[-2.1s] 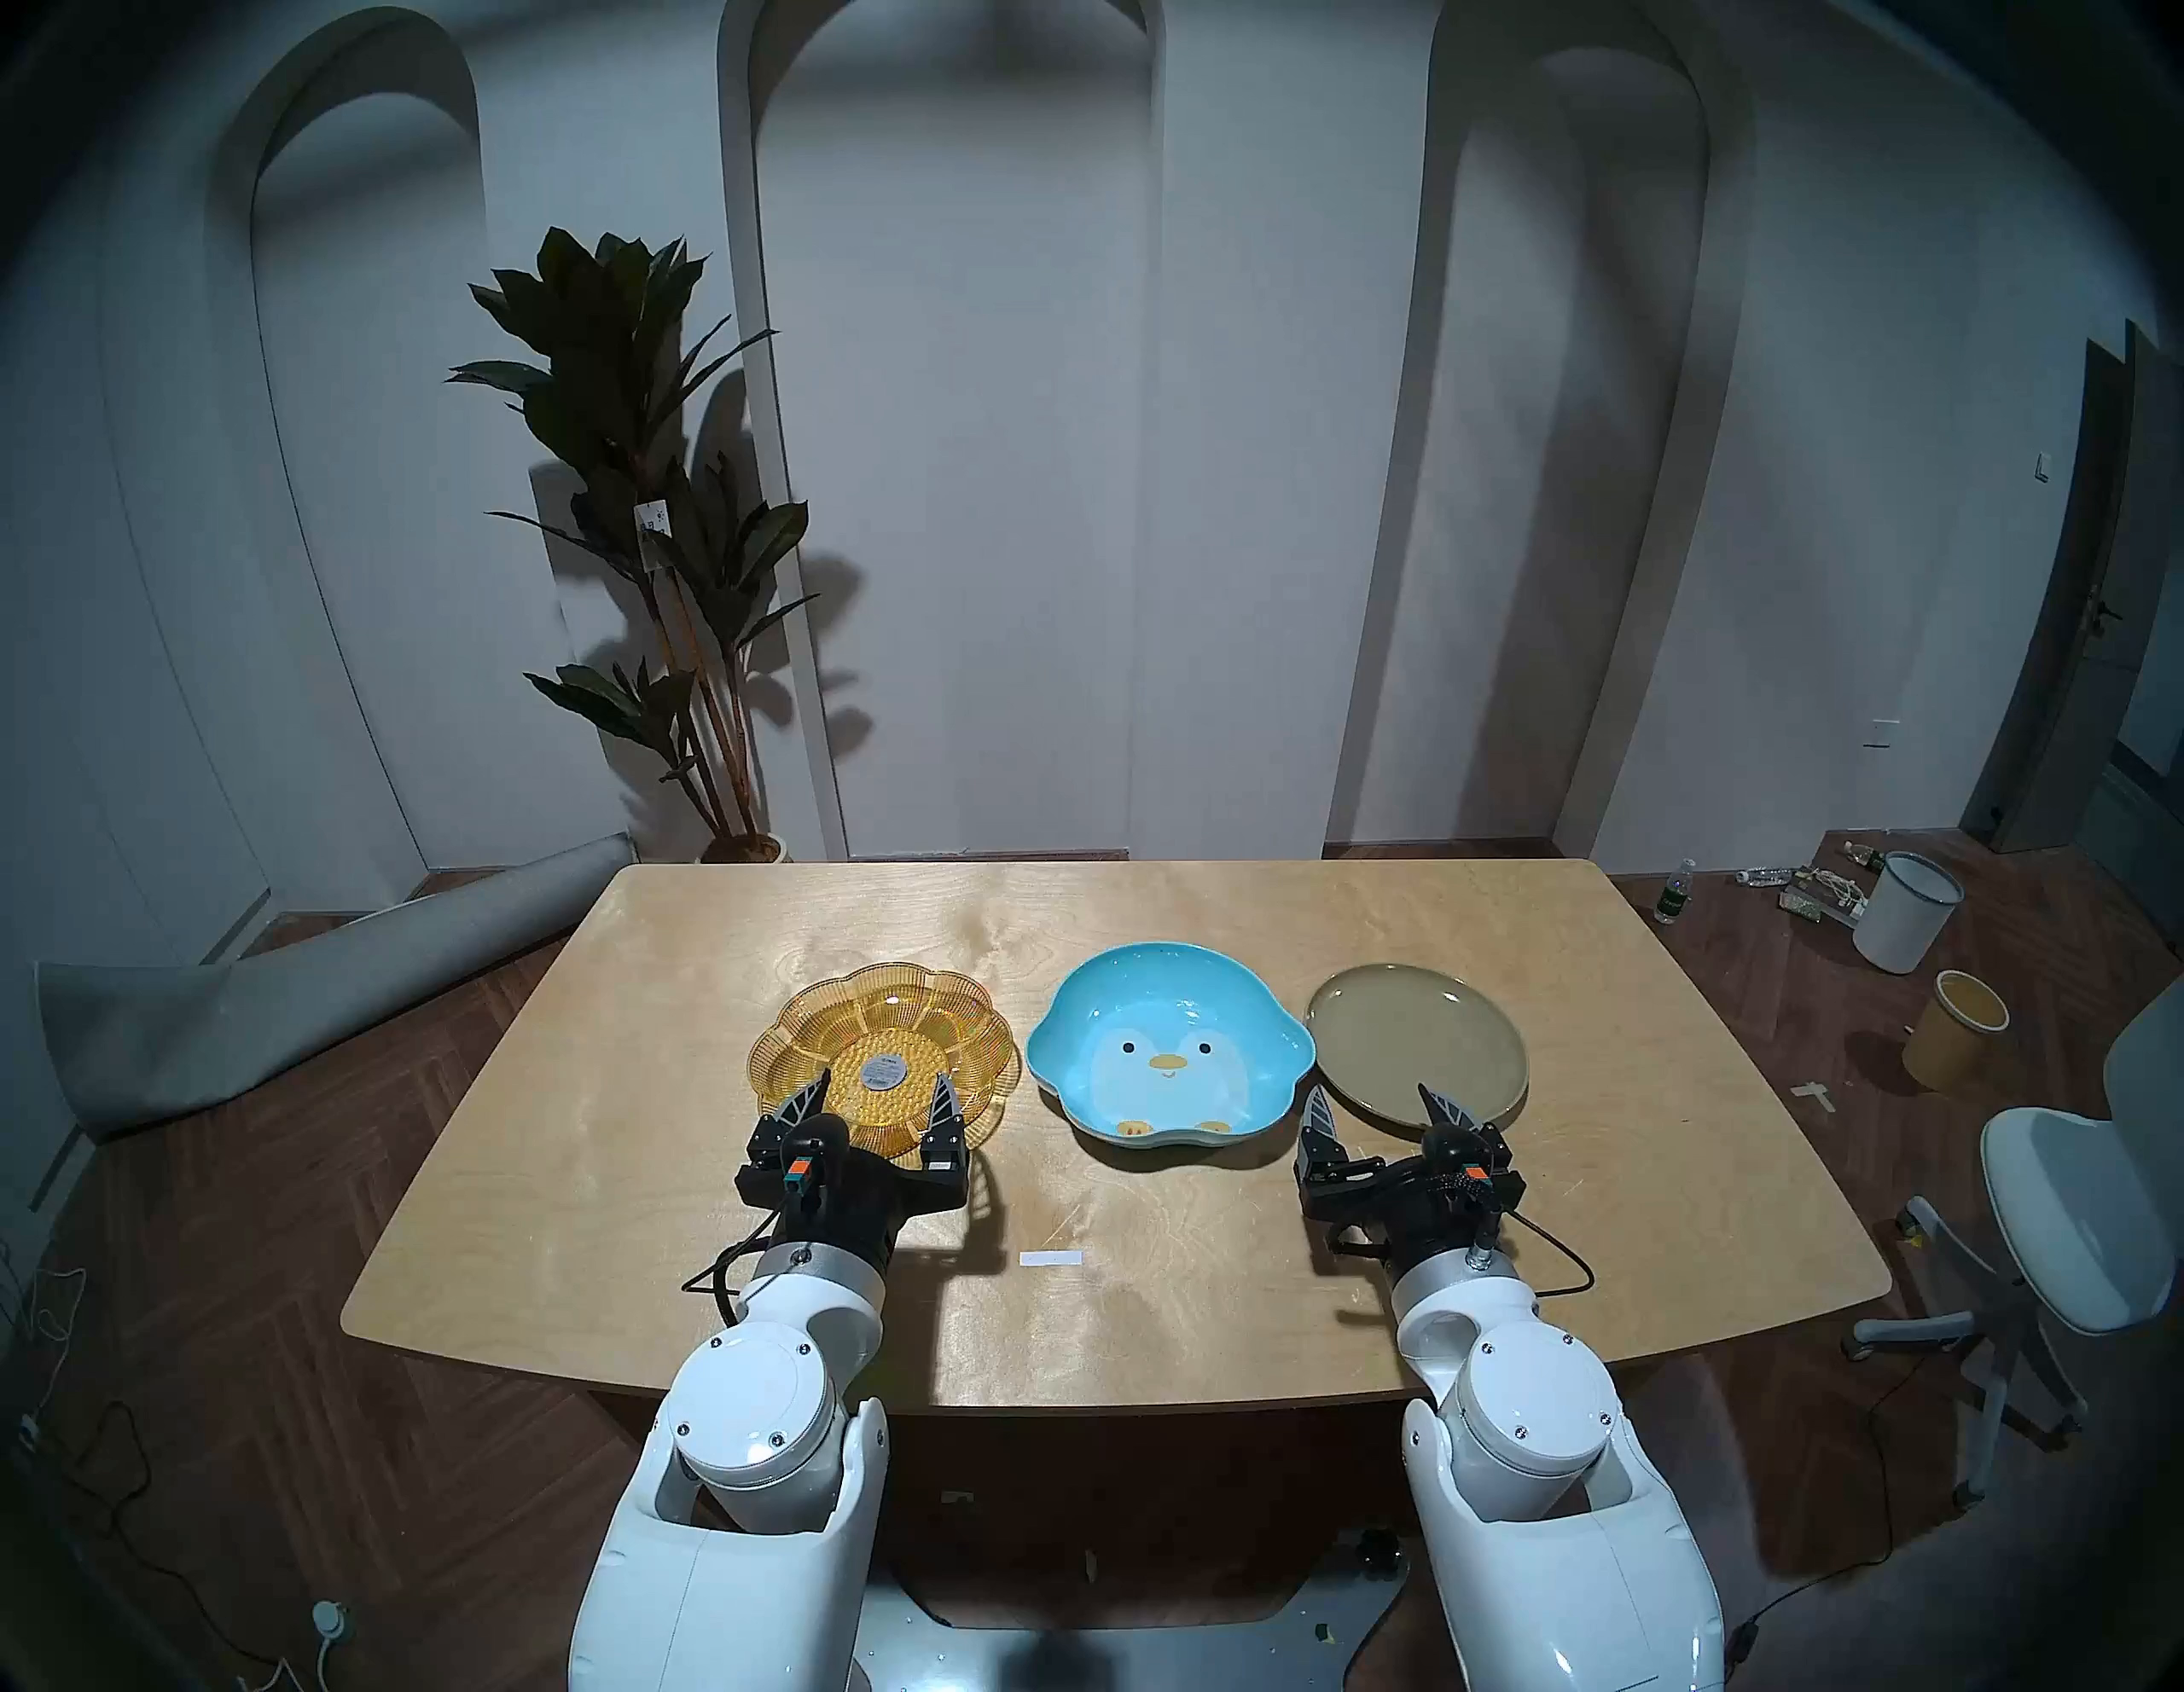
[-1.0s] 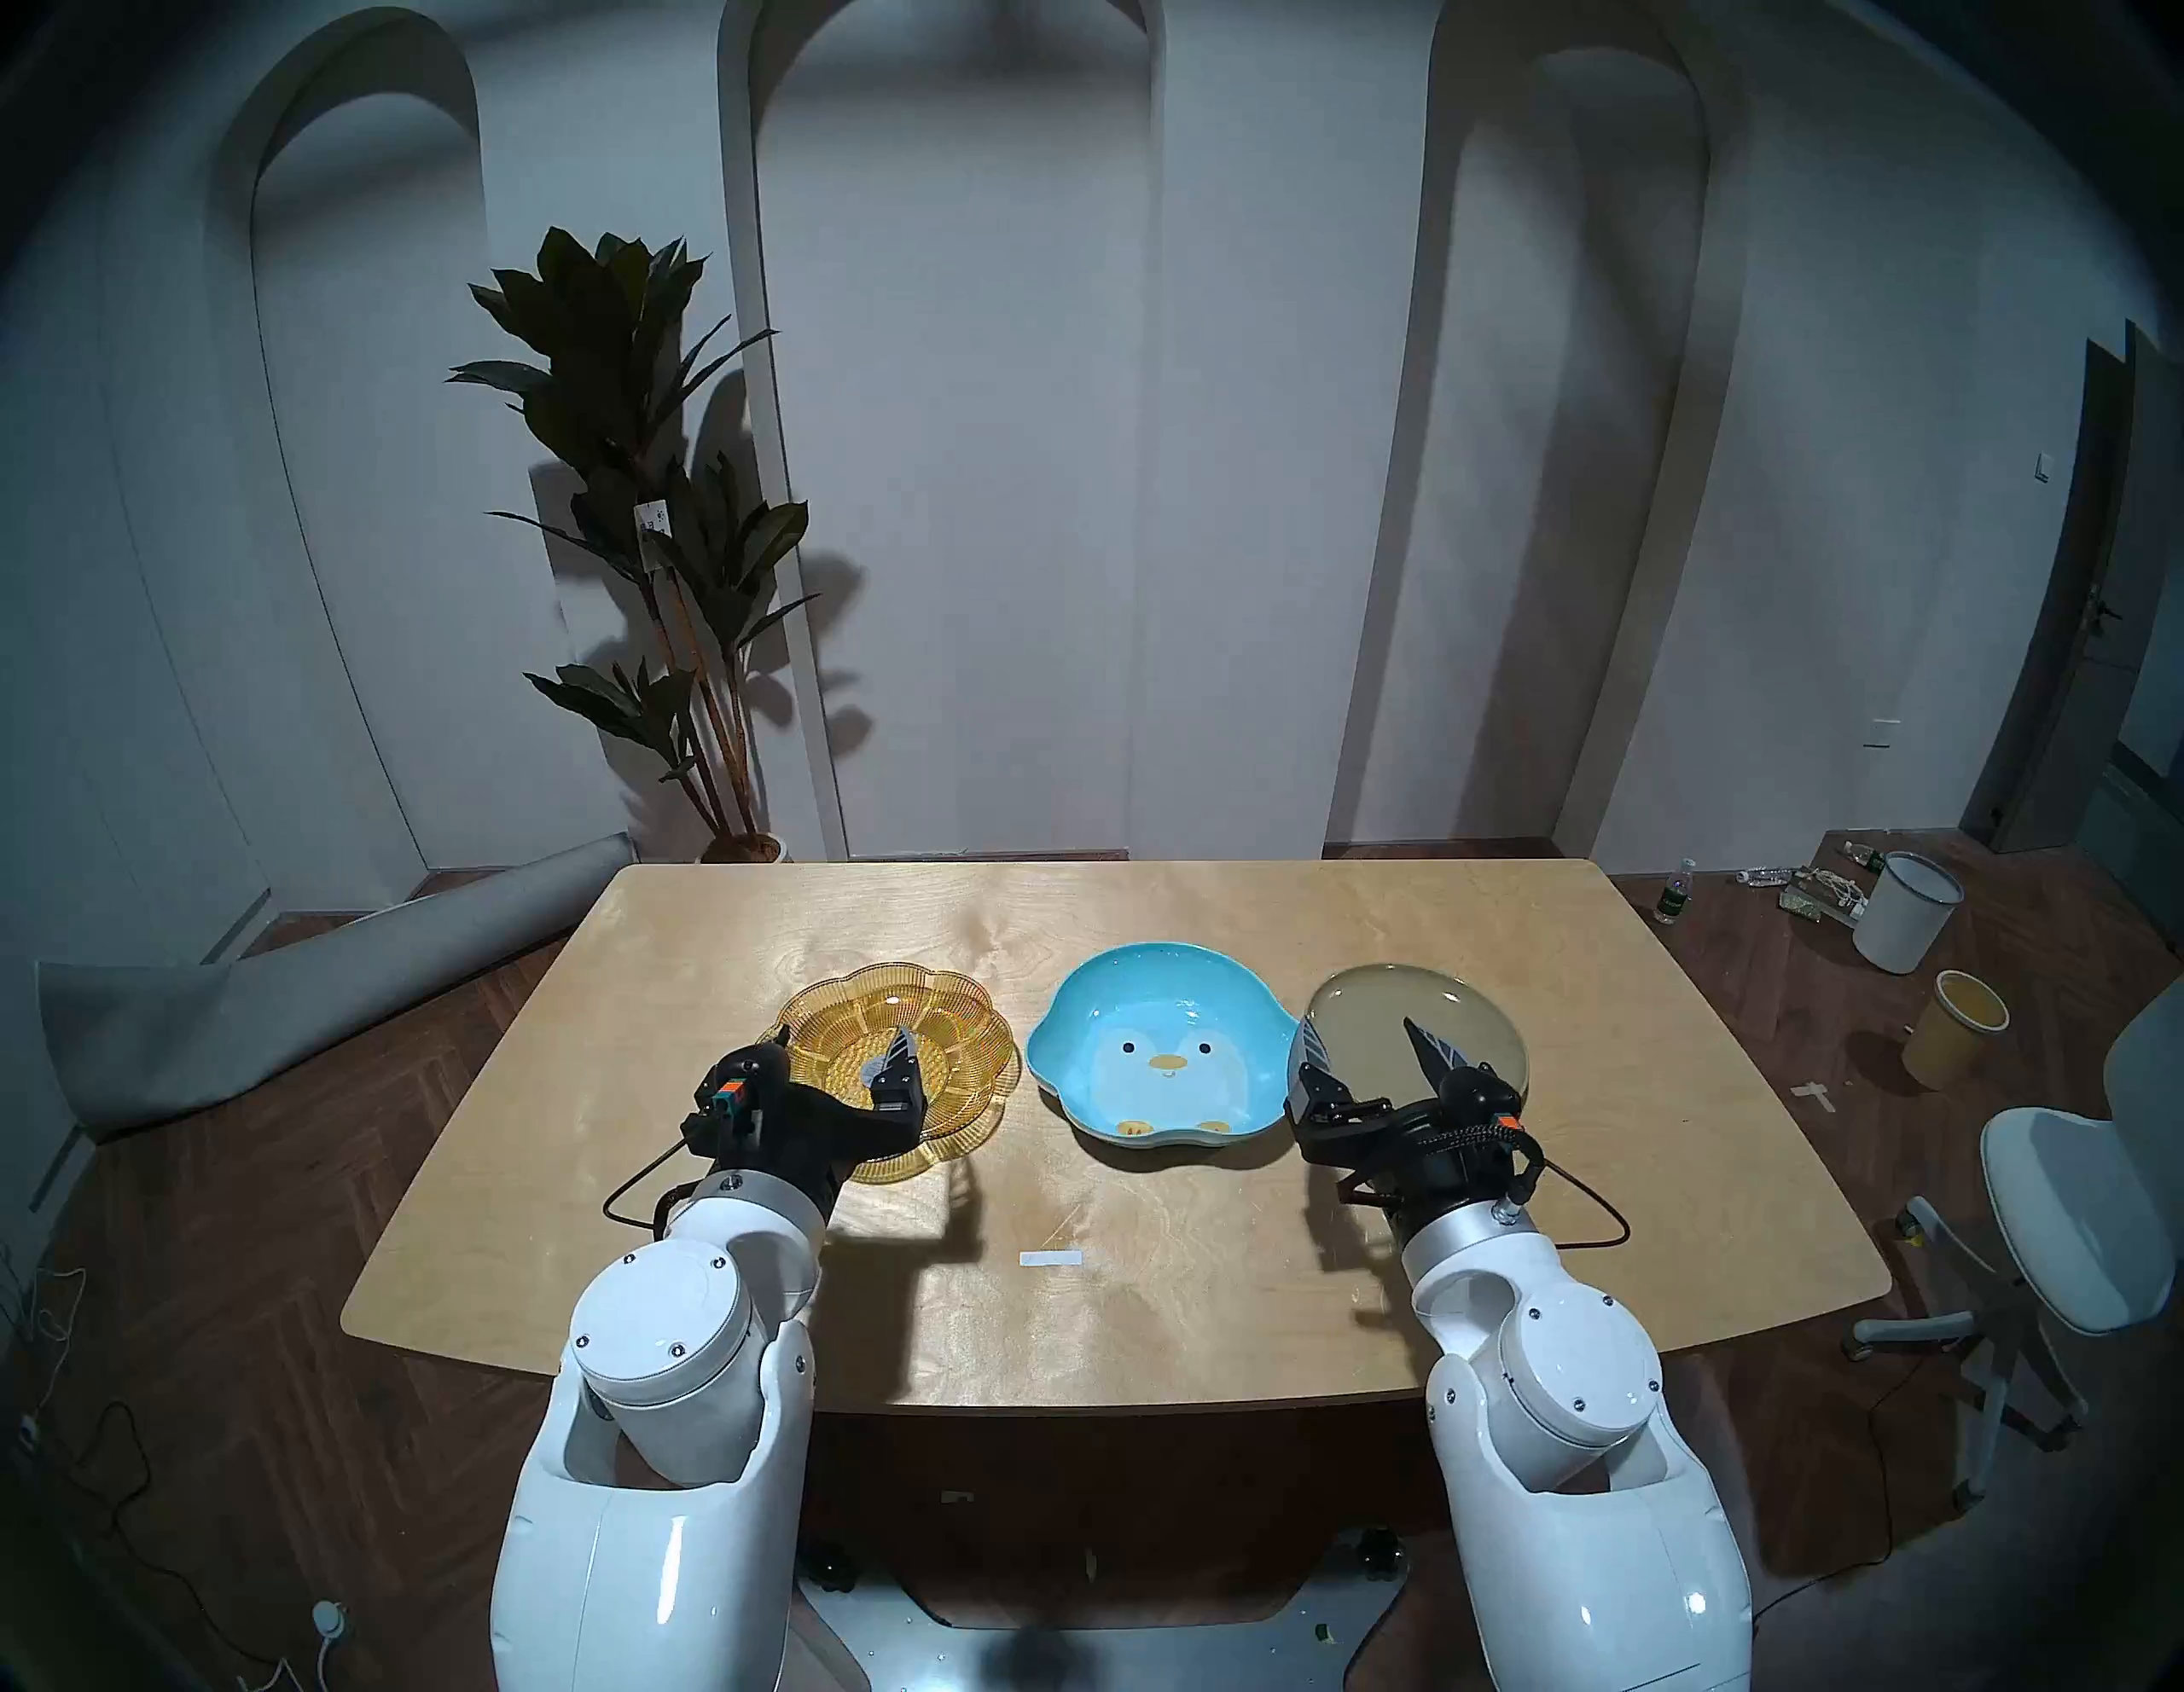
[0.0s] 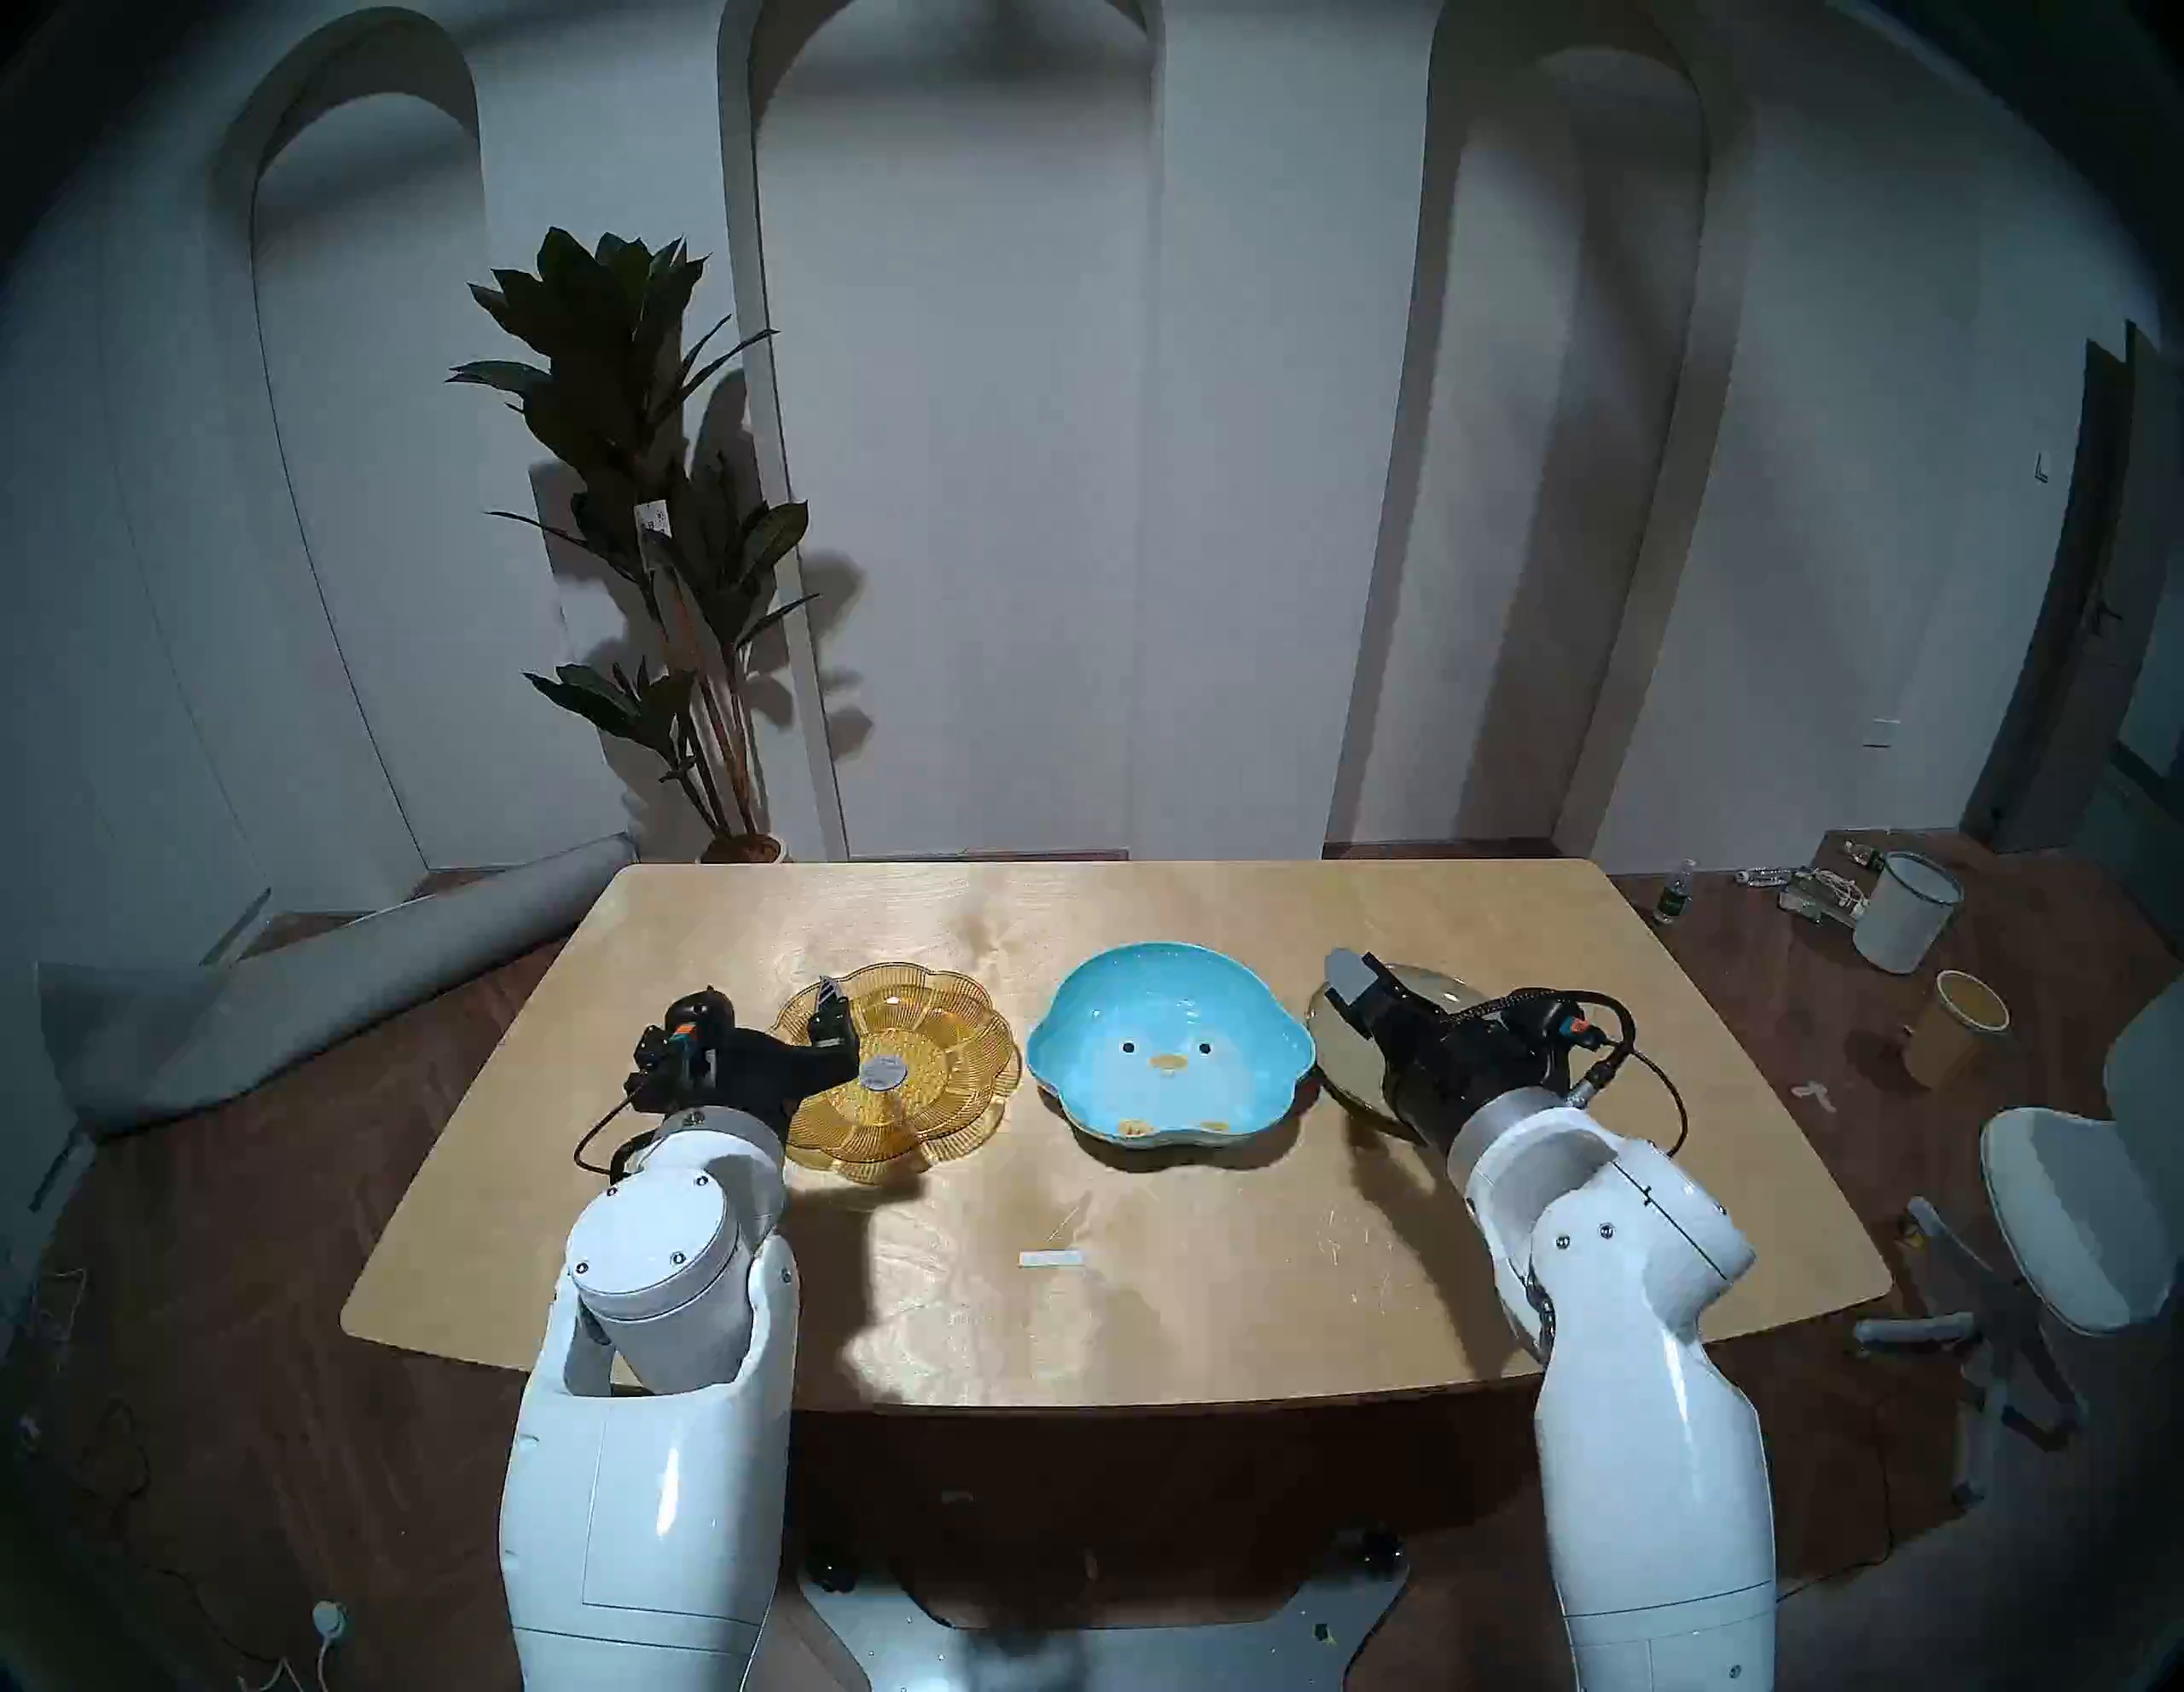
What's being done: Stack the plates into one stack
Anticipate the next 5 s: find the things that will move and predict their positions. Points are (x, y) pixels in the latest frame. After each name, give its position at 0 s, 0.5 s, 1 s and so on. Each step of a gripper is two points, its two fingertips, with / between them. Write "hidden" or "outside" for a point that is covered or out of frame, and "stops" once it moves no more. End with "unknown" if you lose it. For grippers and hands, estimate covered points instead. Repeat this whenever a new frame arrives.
robot's left gripper: (703, 999)/(807, 982) (618, 955)/(720, 930) (588, 923)/(687, 893) (643, 914)/(739, 885) (740, 889)/(833, 868) (637, 811)/(733, 783) (603, 802)/(699, 773) (635, 813)/(729, 786) (603, 796)/(694, 773) (620, 785)/(710, 764) (637, 784)/(727, 763)
robot's right gripper: (1374, 1014)/(1315, 956) (1328, 1040)/(1270, 977) (1309, 1062)/(1254, 994) (1394, 1033)/(1352, 953) (1365, 1024)/(1349, 936) (1241, 988)/(1234, 895) (1207, 948)/(1219, 840) (1203, 933)/(1246, 821) (1144, 962)/(1206, 848) (1238, 1011)/(1288, 894) (1331, 1060)/(1353, 944)

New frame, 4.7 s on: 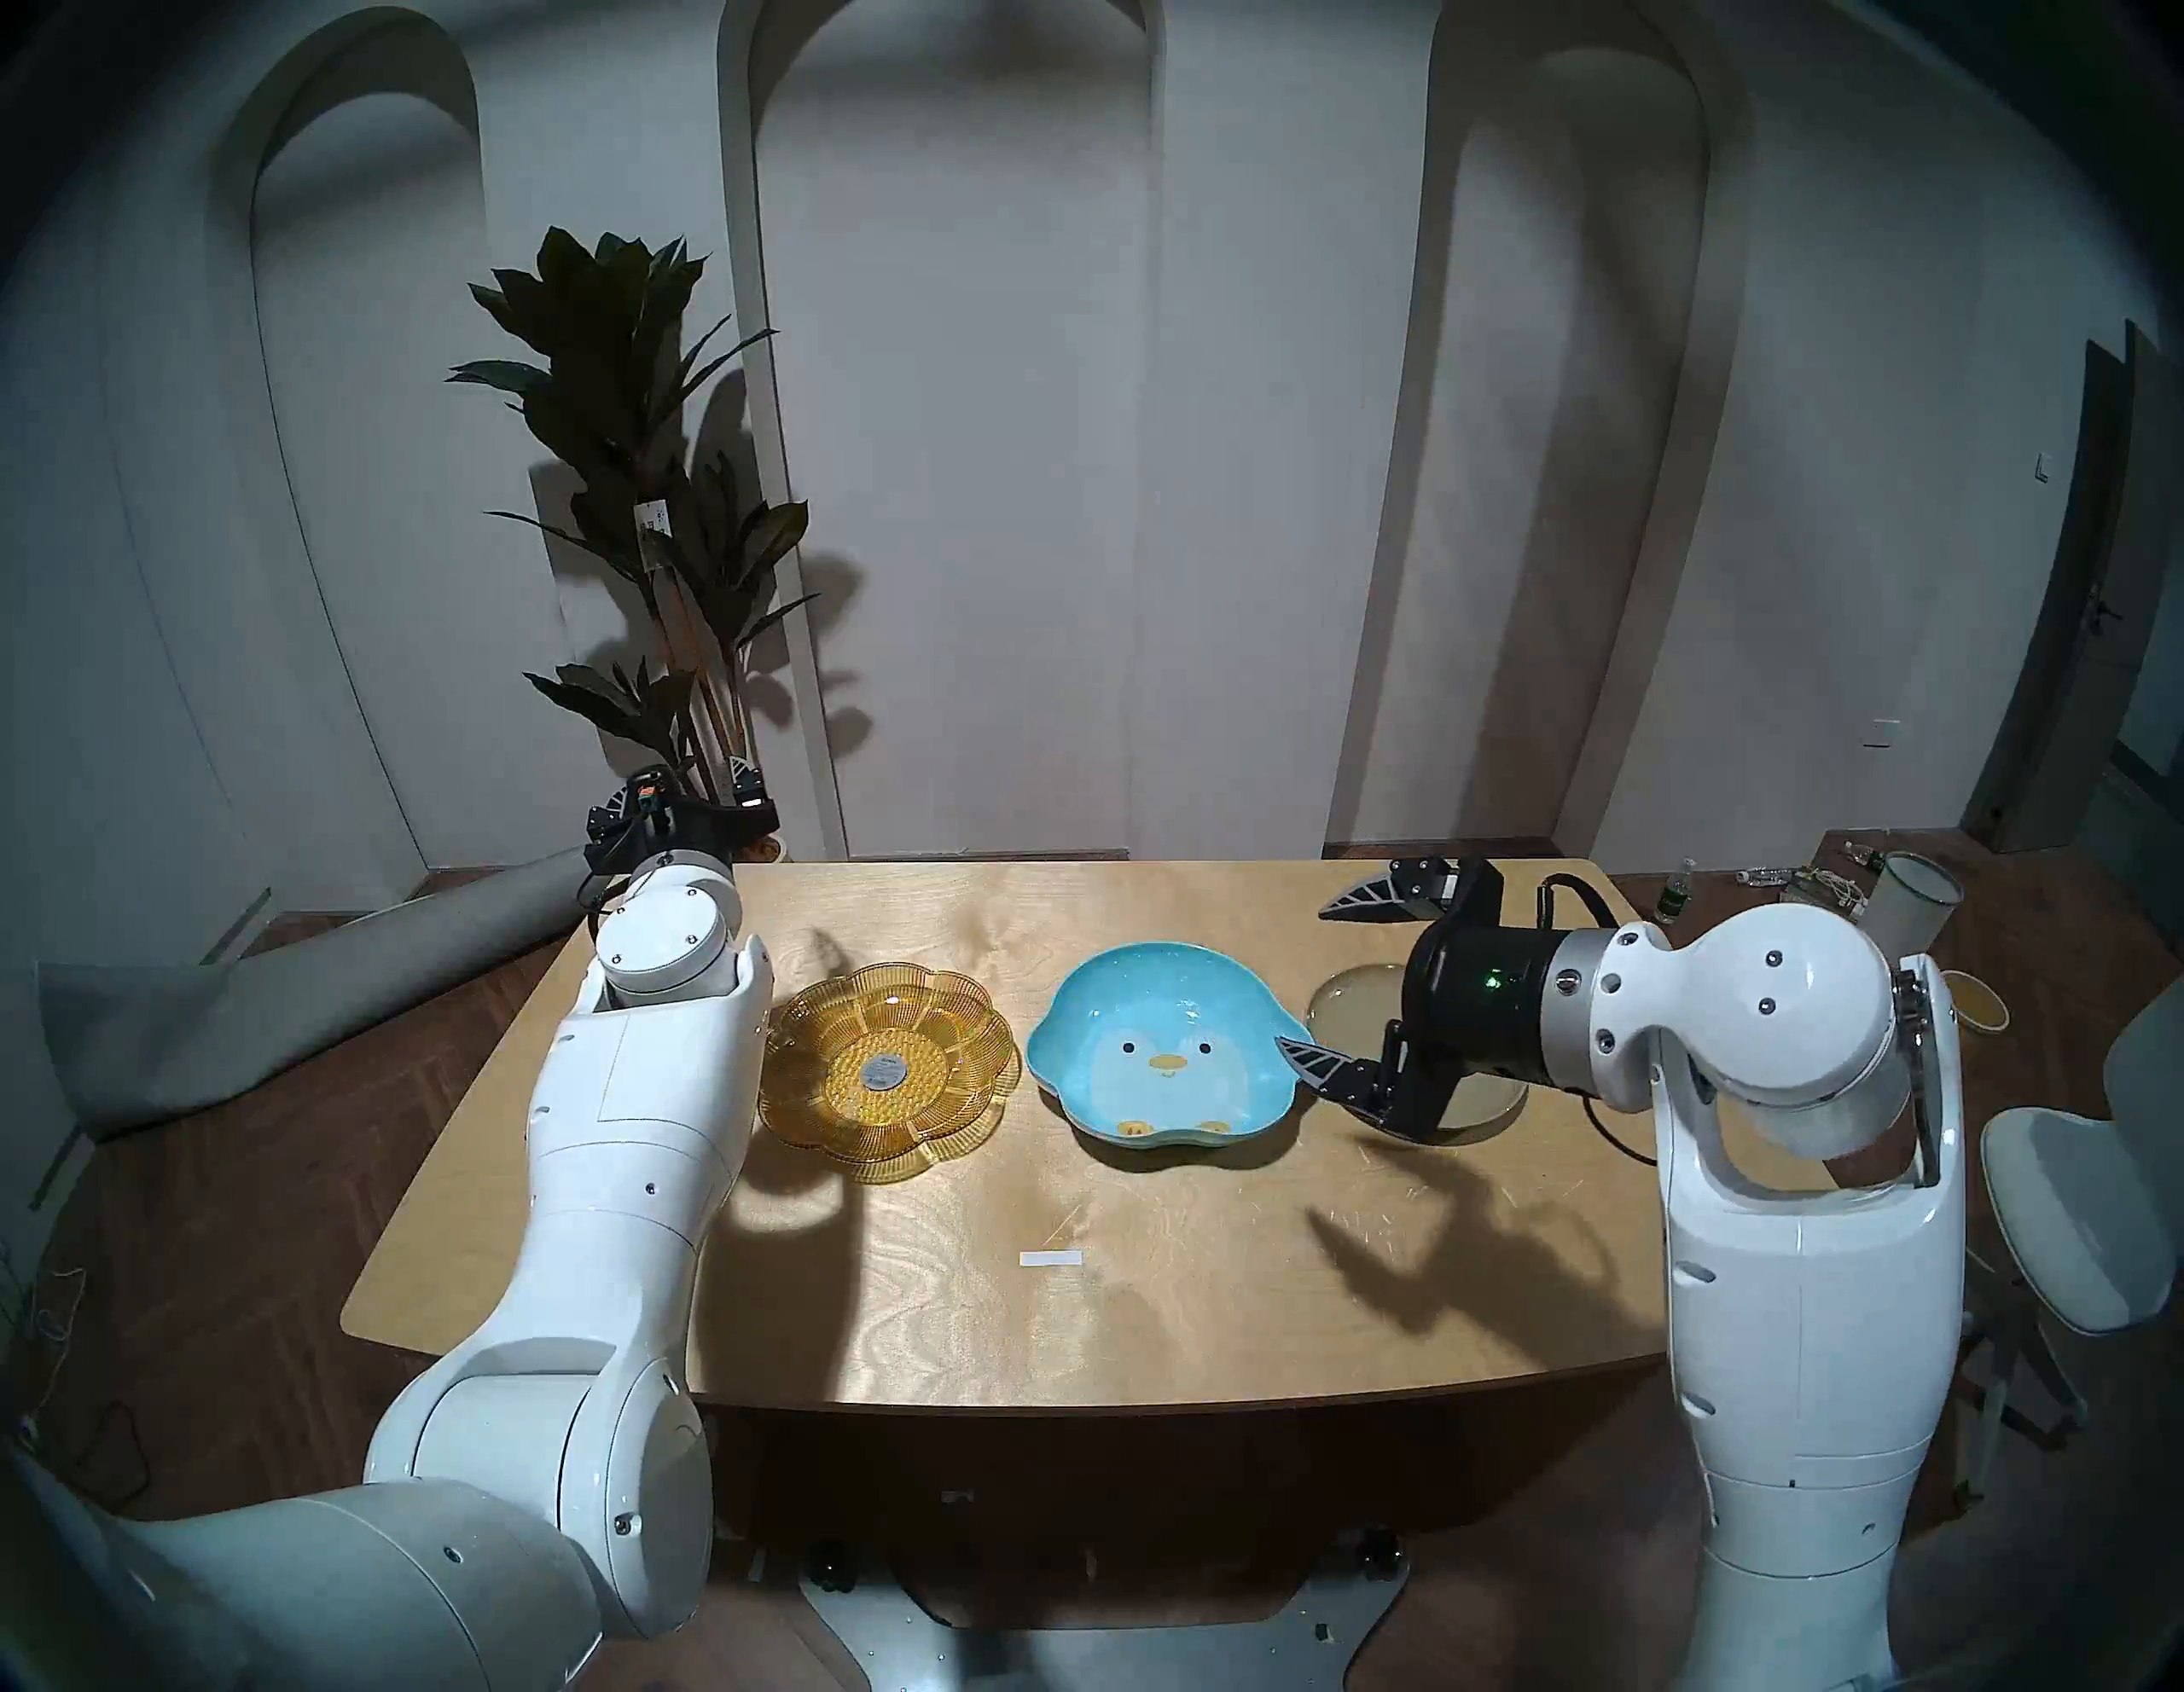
robot's left gripper: (626, 783)/(717, 762) (640, 787)/(730, 765) (625, 794)/(715, 769) (611, 798)/(701, 769) (597, 807)/(687, 775) (603, 803)/(693, 771) (602, 803)/(692, 769) (568, 812)/(658, 774) (543, 827)/(634, 786) (517, 834)/(607, 790) (492, 841)/(582, 795)
robot's right gripper: (1274, 1039)/(1312, 919) (1363, 1038)/(1380, 926) (1347, 1036)/(1349, 929) (1312, 1049)/(1299, 945) (1314, 1078)/(1289, 975) (1365, 1082)/(1328, 981) (1404, 1105)/(1359, 1009) (1394, 1119)/(1343, 1030) (1366, 1129)/(1308, 1049) (1340, 1131)/(1275, 1059) (1324, 1148)/(1252, 1086)

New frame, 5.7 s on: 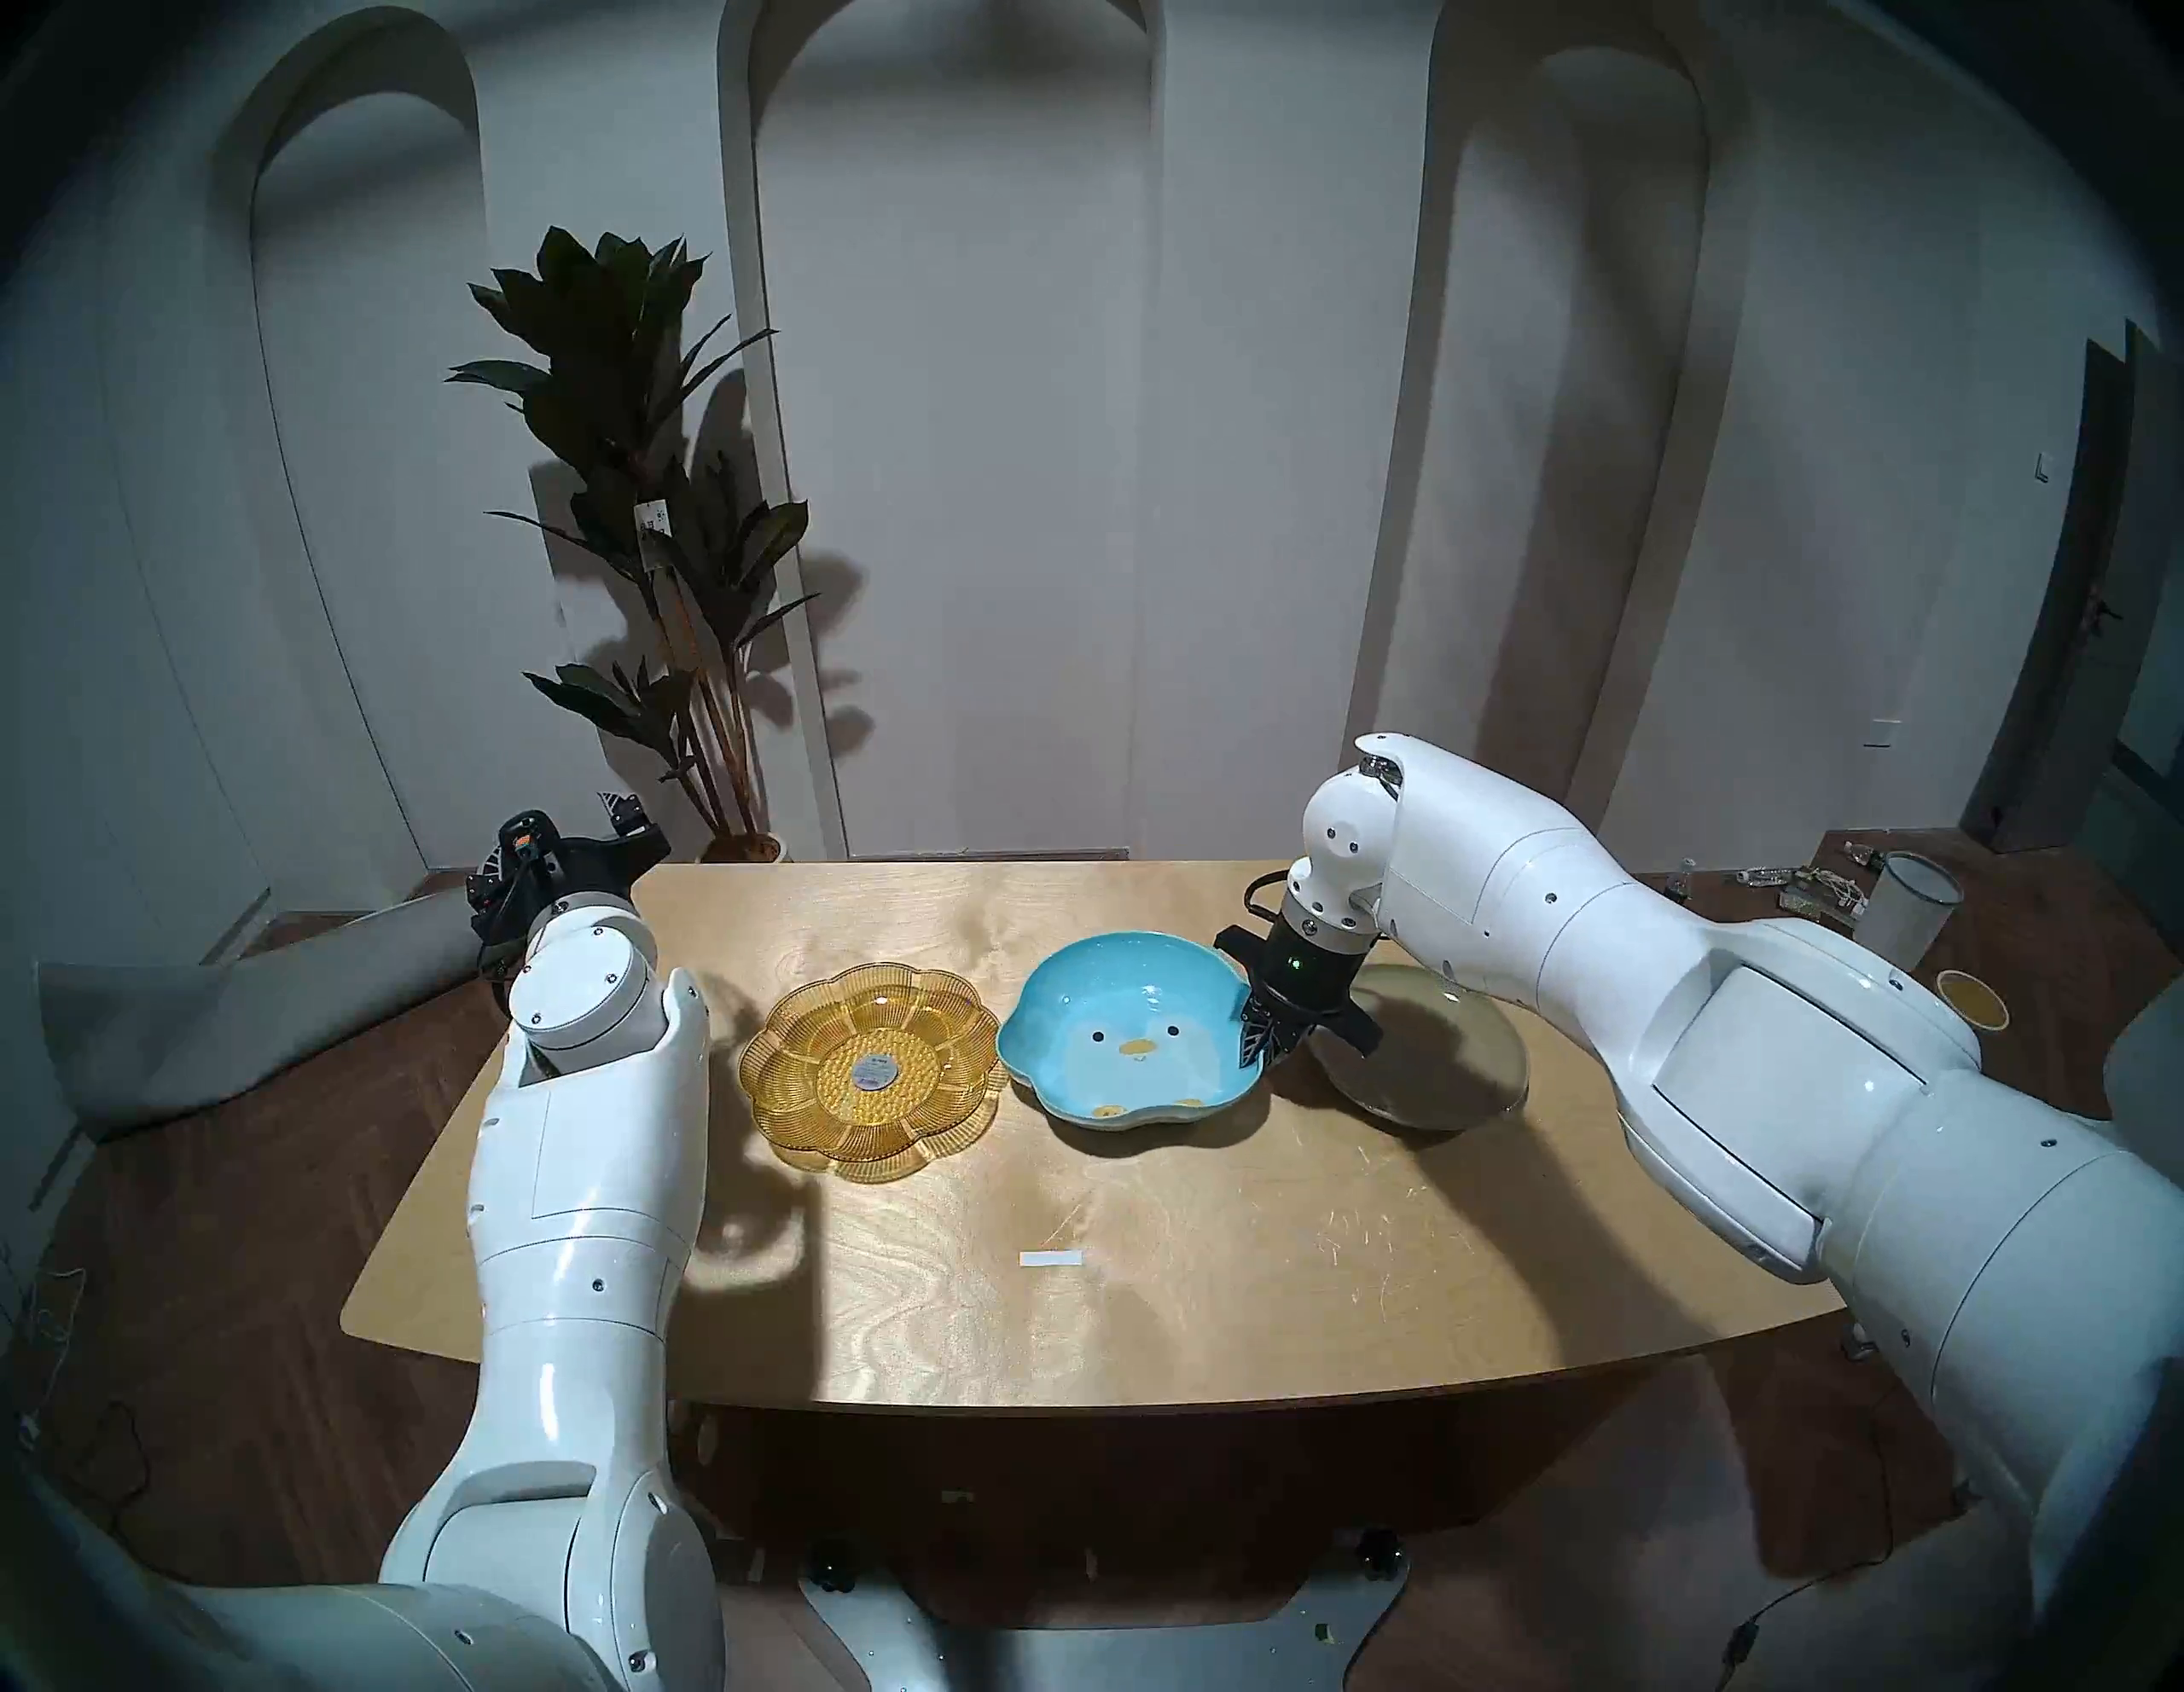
blue penguin plate: (1133, 1030) (1106, 999) (1085, 1003) (1041, 1013) (1068, 1008) (1076, 990) (1056, 976) (1037, 933) (1020, 884) (894, 822) (833, 829)
amber flower-shaped plate: (874, 1071) (853, 1068) (836, 1071) (795, 1078) stops
robot's left gripper: (494, 843)/(585, 799) (500, 836)/(592, 793) (487, 838)/(578, 792) (506, 832)/(597, 784) (491, 818)/(581, 765) (439, 826)/(527, 766) (441, 843)/(527, 782) (438, 837)/(522, 773) (414, 830)/(496, 763) (383, 851)/(462, 785) (352, 848)/(431, 785)
robot's right gripper: (1241, 1069)/(1235, 1064) (1208, 1024)/(1206, 1023) (1189, 1037)/(1186, 1035) (1148, 1063)/(1145, 1061) (1171, 1050)/(1169, 1048) (1187, 1029)/(1185, 1027) (1149, 1033)/(1147, 1030) (1128, 984)/(1126, 982) (1109, 935)/(1107, 932) (990, 883)/(988, 880) (944, 904)/(942, 901)

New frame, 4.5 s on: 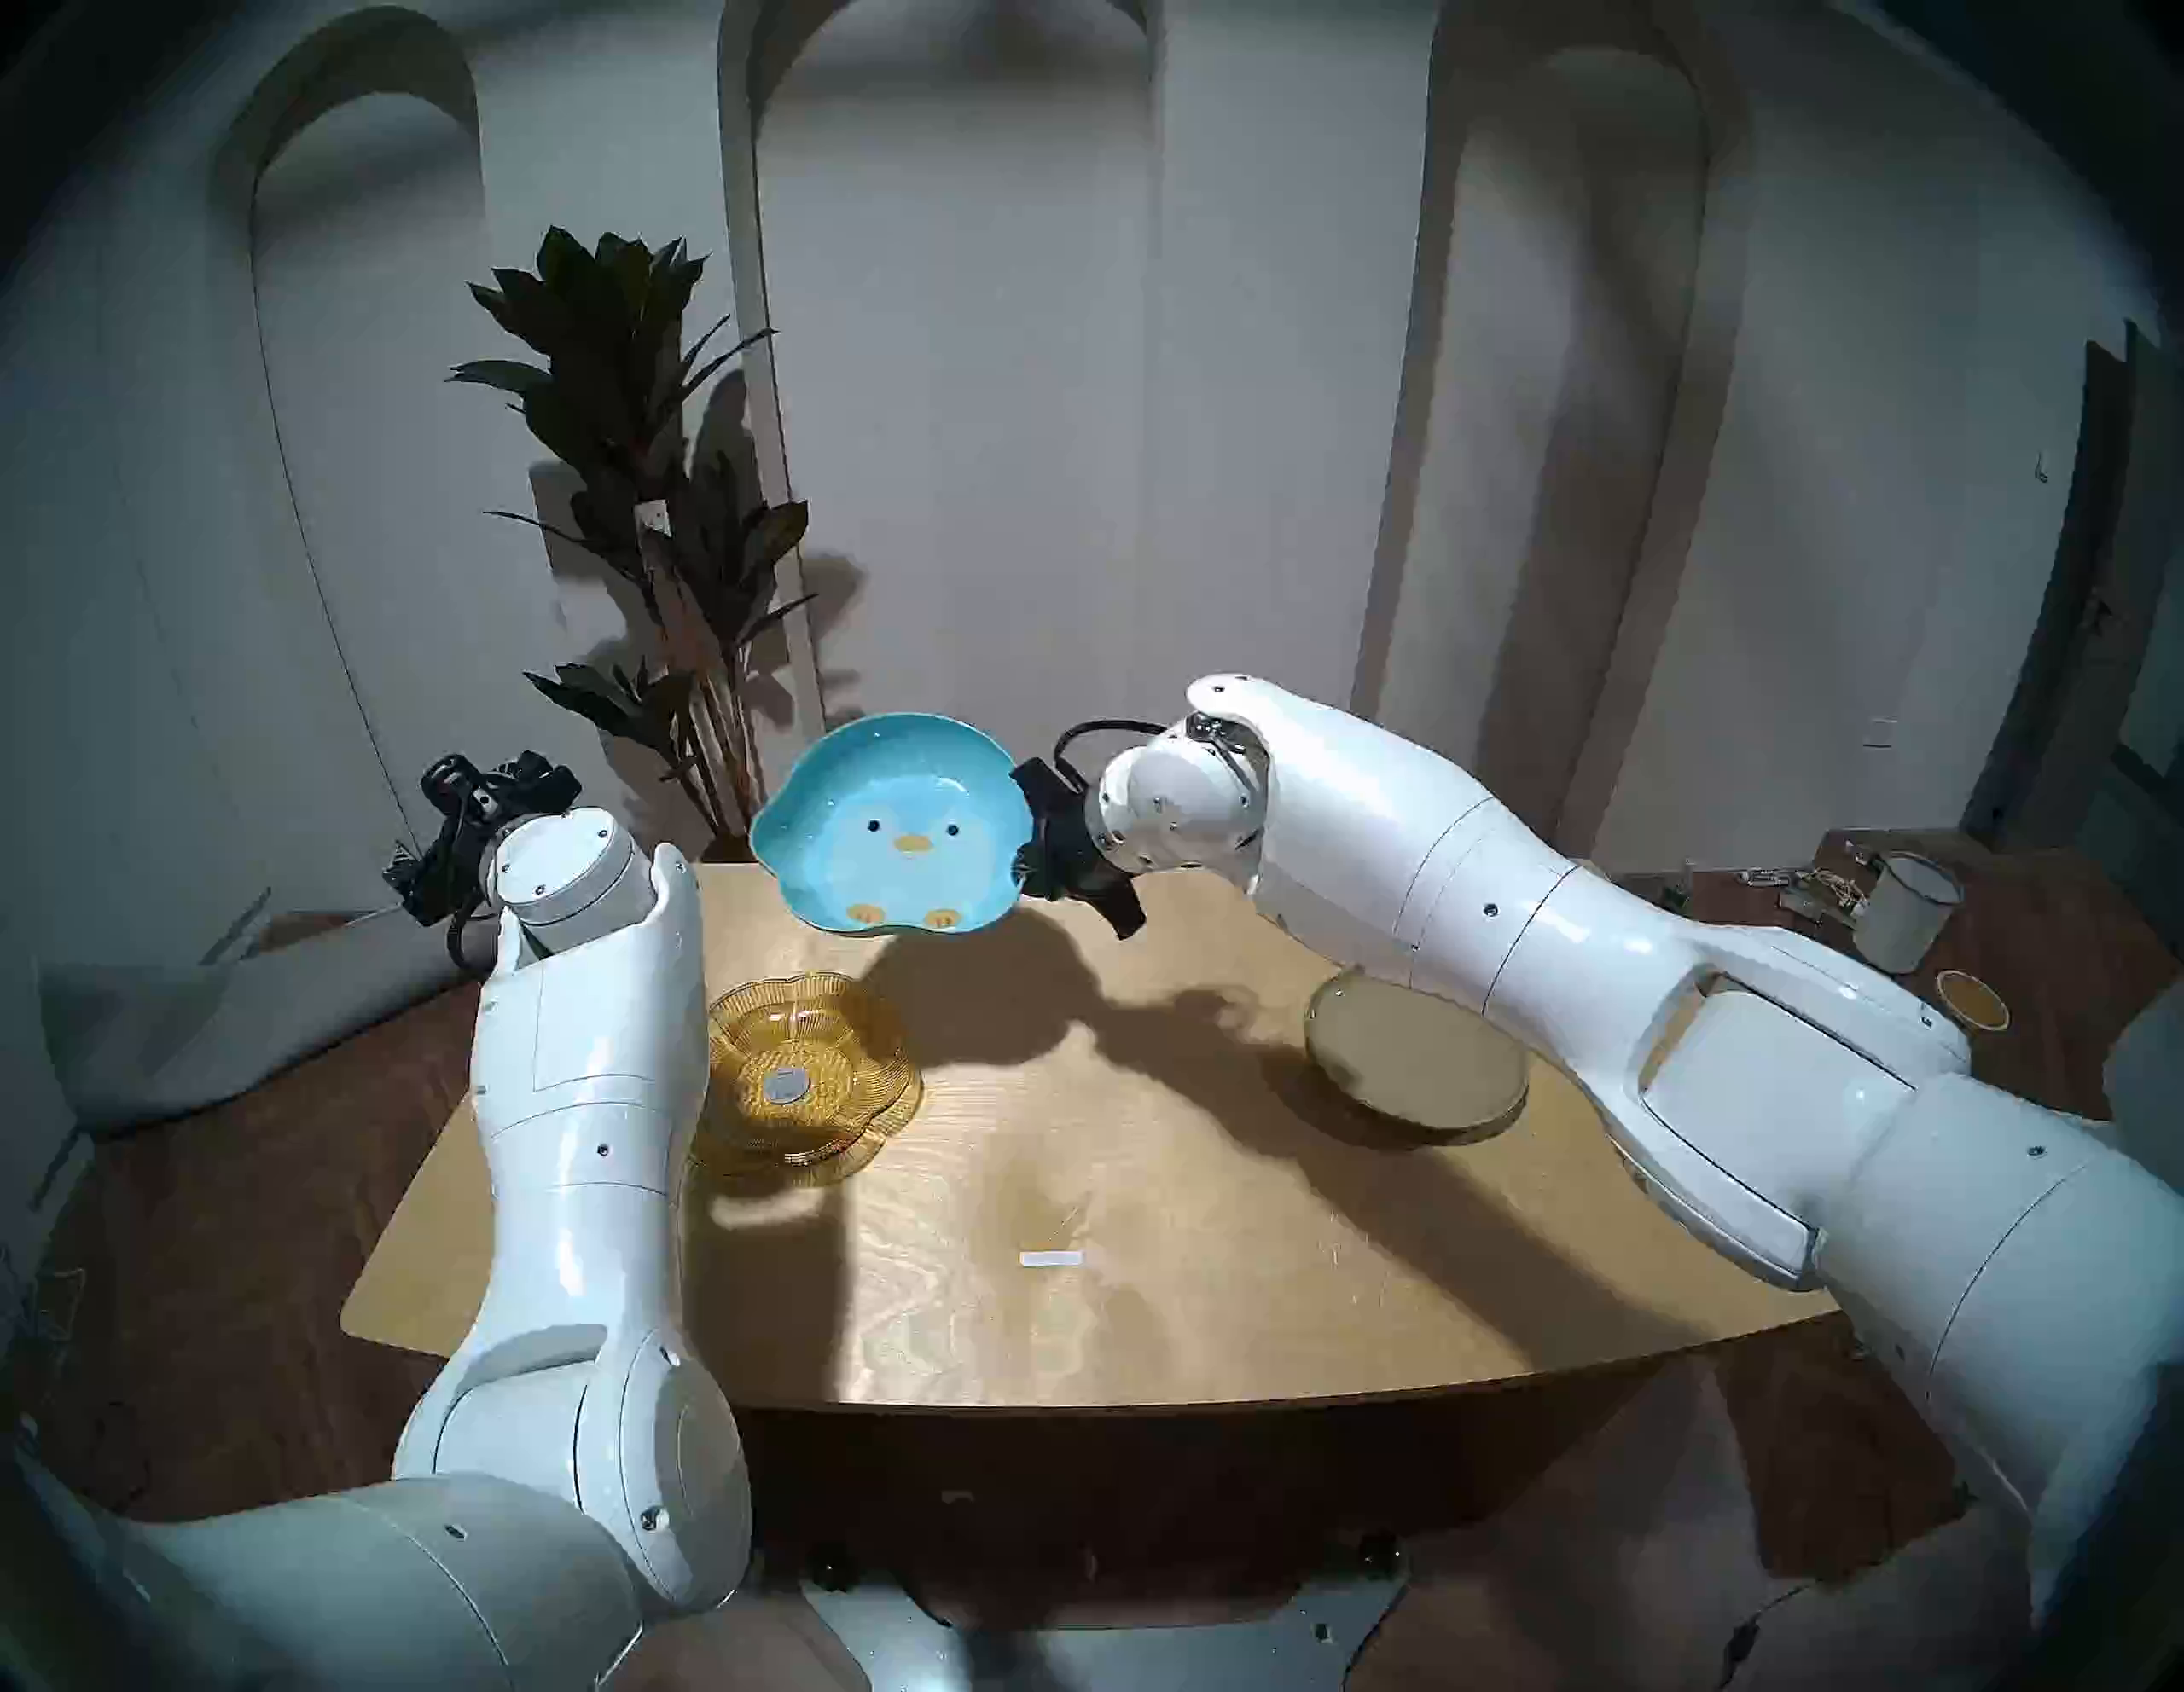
blue penguin plate: (894, 822) (833, 829) (808, 829) (778, 811) (795, 779) (846, 747) (840, 767) (788, 812) (771, 863) (795, 901) (819, 938)
robot's left gripper: (383, 851)/(462, 785) (352, 848)/(431, 785) (271, 824)/(349, 764) (290, 798)/(371, 746) (211, 768)/(284, 710) (185, 791)/(252, 730) (191, 793)/(258, 733) (201, 796)/(270, 737) (209, 795)/(279, 737) (210, 770)/(281, 712) (215, 764)/(286, 706)
robot's right gripper: (990, 883)/(988, 880) (944, 904)/(942, 901) (941, 925)/(940, 922) (867, 923)/(865, 919) (886, 870)/(886, 867) (910, 863)/(910, 859) (875, 893)/(876, 890) (819, 947)/(820, 943) (812, 988)/(812, 984) (827, 1031)/(827, 1028) (883, 1047)/(882, 1044)

